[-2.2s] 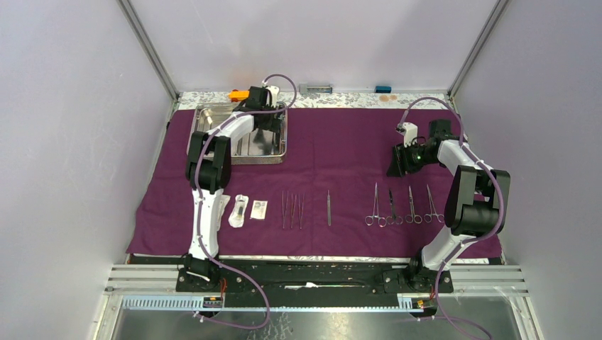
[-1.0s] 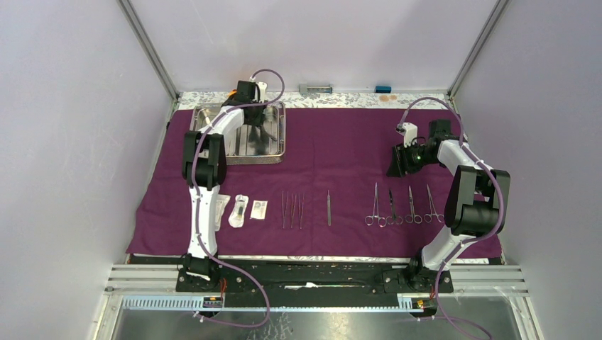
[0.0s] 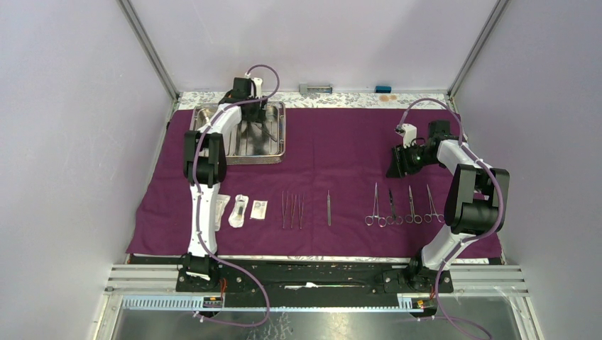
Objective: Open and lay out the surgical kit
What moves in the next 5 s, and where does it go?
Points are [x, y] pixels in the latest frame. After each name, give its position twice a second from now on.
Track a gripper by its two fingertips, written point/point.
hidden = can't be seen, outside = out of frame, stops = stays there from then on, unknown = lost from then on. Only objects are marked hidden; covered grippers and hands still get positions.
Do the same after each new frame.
slim metal scalpel handle: [270, 133] [269, 133] [268, 133] [268, 133] [268, 133] [267, 133] [267, 133] [267, 133] [261, 132] [257, 132] [256, 132]
robot's left gripper: [248, 117]/[262, 119] [250, 124]/[264, 126] [253, 125]/[262, 126] [252, 126]/[265, 126] [254, 128]/[265, 128] [257, 126]/[265, 126] [258, 121]/[264, 121] stops

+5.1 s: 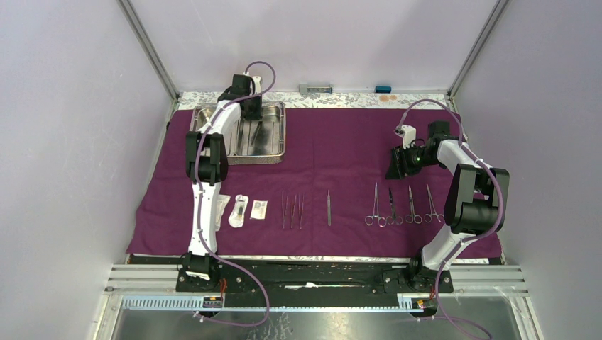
slim metal scalpel handle: [256, 132] [256, 132] [256, 132] [256, 132] [256, 132] [256, 132] [256, 132] [255, 132] [255, 131] [254, 127] [261, 106]
robot's left gripper: [261, 118]/[261, 118] [260, 110]/[260, 110] [260, 105]/[260, 105] [261, 111]/[261, 111] [261, 114]/[261, 114] [259, 115]/[263, 115] [259, 116]/[263, 116] [260, 117]/[262, 117] [260, 118]/[260, 118] [259, 110]/[259, 110] [264, 86]/[264, 86]
robot's right gripper: [385, 178]/[394, 174] [384, 177]/[393, 173] [384, 177]/[393, 173] [384, 177]/[393, 173] [384, 177]/[393, 173] [384, 177]/[393, 173] [384, 177]/[393, 173] [384, 177]/[393, 173] [384, 177]/[393, 173] [384, 176]/[393, 172] [371, 151]/[380, 147]

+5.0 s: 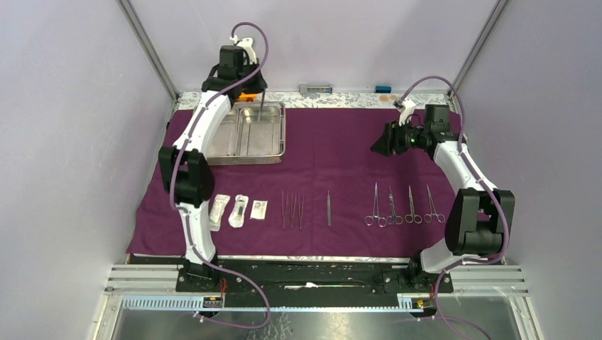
slim metal scalpel handle: [262, 104] [312, 159] [338, 202] [341, 208] [339, 207] stops
robot's left gripper: [267, 86]/[267, 86] [319, 137]/[319, 137] [344, 182]/[344, 182] [342, 189]/[342, 189] [339, 188]/[339, 188] [336, 185]/[336, 185] [333, 189]/[333, 189] stops
robot's right gripper: [371, 148]/[380, 144] [378, 154]/[390, 150] [390, 171]/[406, 167] [394, 173]/[411, 169] [392, 174]/[409, 170] stops

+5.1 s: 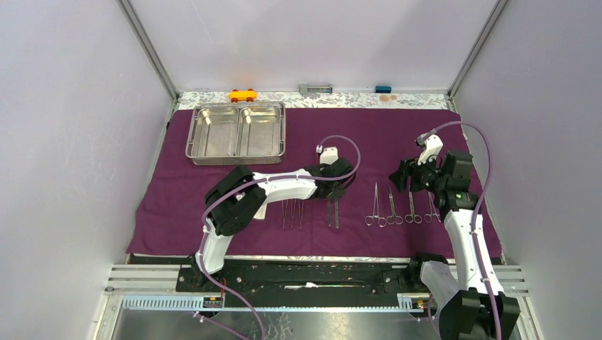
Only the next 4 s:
robot's left gripper: [335, 192]/[336, 192] [334, 191]/[335, 191] [335, 190]/[335, 190] [335, 189]/[336, 189] [333, 189]/[337, 189] [318, 157]/[345, 160] [249, 114]/[279, 116] [208, 124]/[240, 127] [206, 132]/[237, 134]
robot's right gripper: [390, 176]/[407, 171] [389, 177]/[405, 172] [389, 177]/[405, 172] [389, 177]/[405, 172] [389, 177]/[405, 172] [386, 175]/[409, 168] [389, 161]/[411, 153] [386, 156]/[408, 147] [383, 158]/[404, 147]

